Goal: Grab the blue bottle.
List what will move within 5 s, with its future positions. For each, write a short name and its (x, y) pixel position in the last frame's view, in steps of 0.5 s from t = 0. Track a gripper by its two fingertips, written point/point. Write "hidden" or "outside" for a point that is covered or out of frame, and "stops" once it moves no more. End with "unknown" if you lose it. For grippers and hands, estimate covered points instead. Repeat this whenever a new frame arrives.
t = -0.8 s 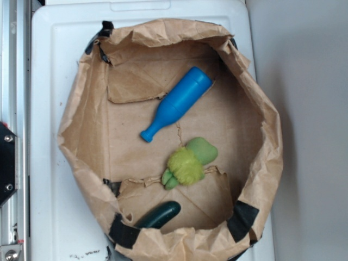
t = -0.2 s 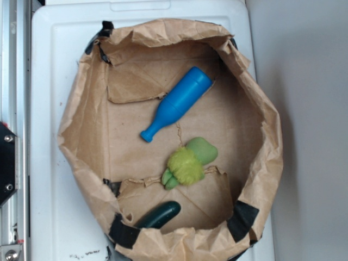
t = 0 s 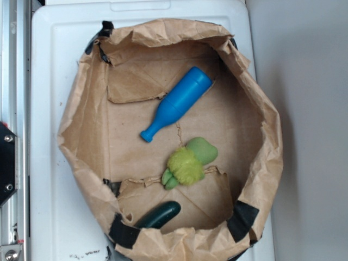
blue plastic bottle: (179, 102) (179, 102) (179, 102) (179, 102) (179, 102) (179, 101) (179, 101) (179, 101) (184, 105) (182, 115) (181, 120)
black robot gripper: outside outside (79, 146)/(83, 195) (114, 119)/(131, 164) (105, 100)/(130, 140) (127, 99)/(151, 138) (148, 98)/(171, 135) (178, 91)/(197, 128) (191, 83)/(211, 113) (195, 91)/(212, 121) (198, 97)/(212, 125)

